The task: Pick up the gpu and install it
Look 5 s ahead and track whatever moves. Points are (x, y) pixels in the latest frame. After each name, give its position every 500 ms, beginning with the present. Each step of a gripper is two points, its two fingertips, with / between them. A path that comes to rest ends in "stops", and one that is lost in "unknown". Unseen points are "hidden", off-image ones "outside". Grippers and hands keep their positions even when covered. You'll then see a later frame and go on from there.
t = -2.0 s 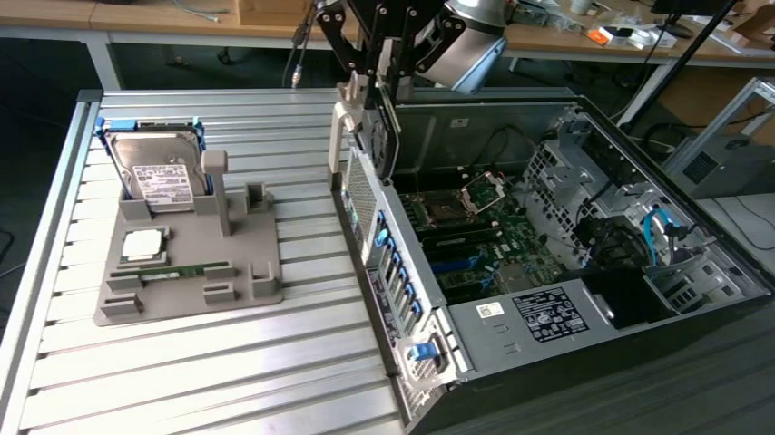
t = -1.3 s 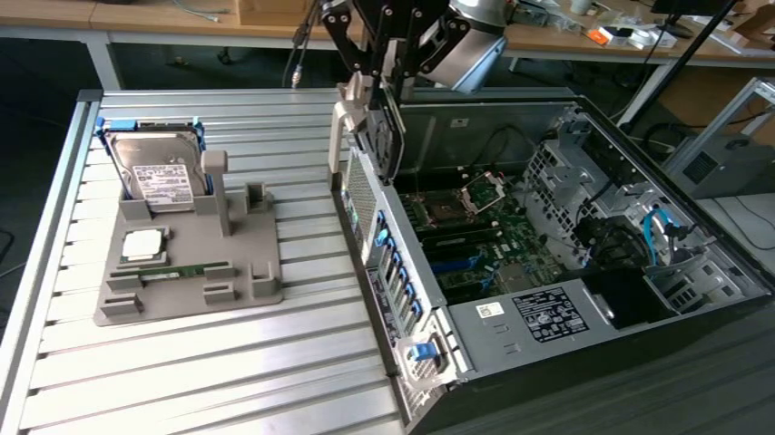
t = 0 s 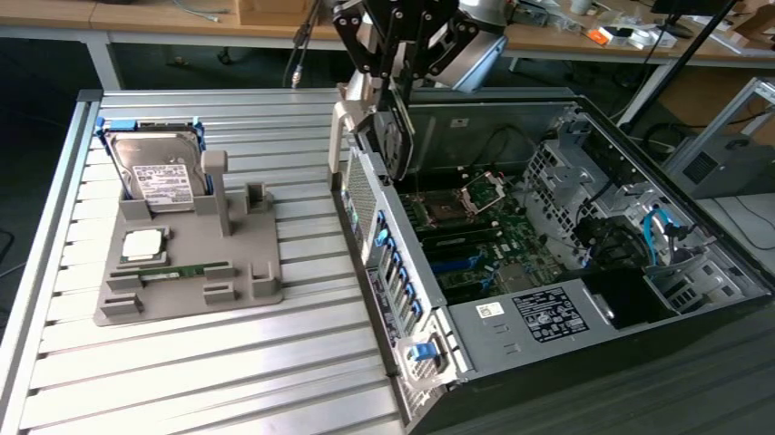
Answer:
graphics card: (391, 129) (395, 129) (399, 129) (403, 129) (407, 129) (411, 128) (415, 128) (420, 128) (423, 127) (426, 127) (430, 128)
gripper: (398, 105)/(382, 105) (402, 105)/(387, 105) (406, 106)/(390, 105) (411, 106)/(395, 106) (415, 106)/(399, 106) (419, 106)/(404, 106) (422, 107)/(407, 107) (425, 107)/(410, 107) (428, 107)/(413, 107) (431, 107)/(416, 107) (435, 107)/(420, 107)

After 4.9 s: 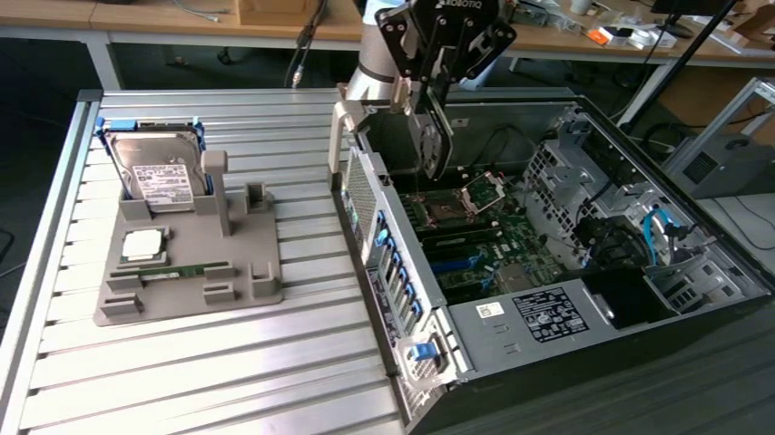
graphics card: (429, 128) (433, 128) (437, 129) (442, 129) (446, 129) (450, 131) (452, 132) (455, 133) (459, 134) (463, 135) (466, 136)
gripper: (434, 107)/(419, 107) (438, 108)/(423, 108) (442, 108)/(428, 108) (447, 108)/(432, 108) (451, 109)/(437, 109) (454, 111)/(440, 111) (457, 113)/(443, 113) (459, 114)/(445, 114) (463, 117)/(449, 117) (467, 119)/(453, 119) (470, 120)/(456, 120)

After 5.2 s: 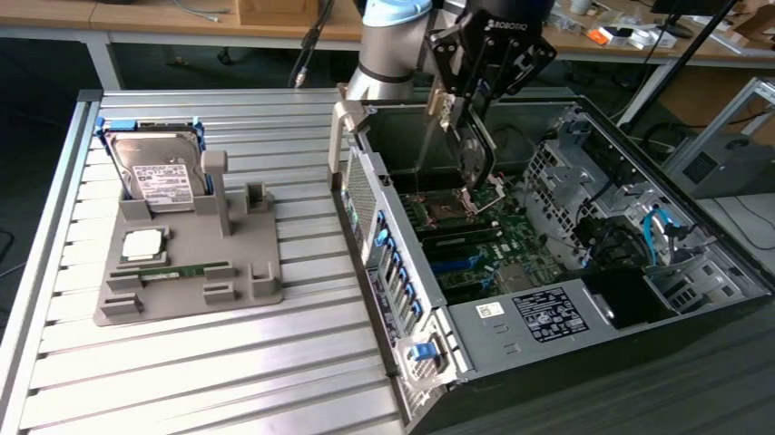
graphics card: (467, 137) (472, 137) (477, 138) (483, 139) (489, 139) (495, 140) (501, 141) (507, 142) (513, 144) (517, 145) (520, 145)
gripper: (472, 121)/(458, 121) (478, 122)/(464, 122) (484, 123)/(470, 123) (489, 124)/(476, 124) (496, 125)/(483, 125) (505, 126)/(492, 126) (512, 128)/(499, 128) (517, 129)/(504, 129) (522, 131)/(509, 131) (524, 133)/(512, 133) (526, 135)/(514, 135)

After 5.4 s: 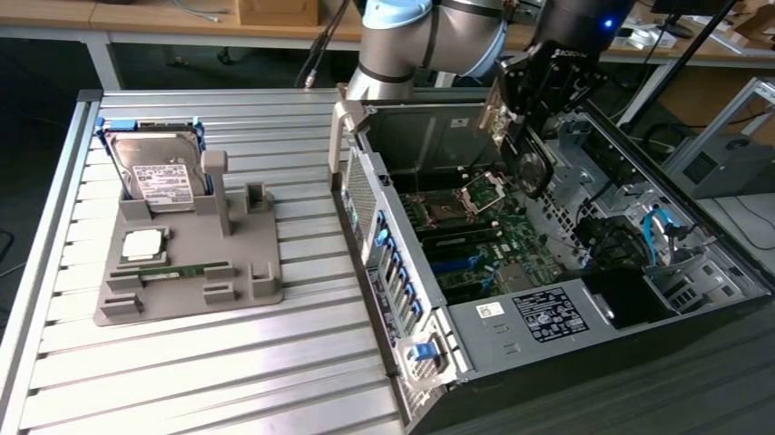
graphics card: (522, 146) (524, 147) (526, 149) (528, 150) (530, 152) (532, 153) (534, 154) (536, 156) (537, 158) stops
gripper: (529, 136)/(517, 136) (531, 137)/(519, 138) (534, 139)/(522, 139) (536, 140)/(525, 141) (539, 142)/(527, 142) (540, 144)/(529, 144) (542, 146)/(531, 147) (544, 149)/(533, 149) (545, 151)/(534, 151) stops

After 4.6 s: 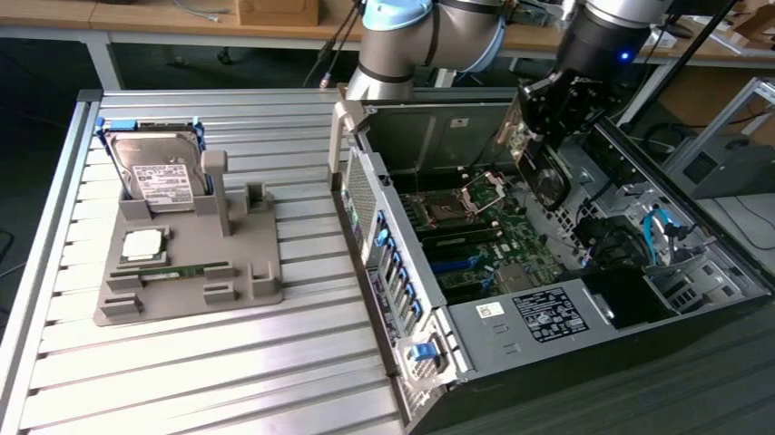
graphics card: (539, 160) (540, 161) (540, 163) (540, 164) (538, 166) (536, 169) (534, 171) (532, 172) stops
gripper: (547, 152)/(536, 153) (548, 154)/(537, 155) (550, 156)/(539, 156) (549, 158)/(538, 159) (547, 160)/(536, 161) (545, 162)/(534, 162) (543, 164)/(532, 165) (542, 165)/(531, 166) (541, 167)/(530, 167) (539, 169)/(528, 170) (537, 172)/(526, 173)

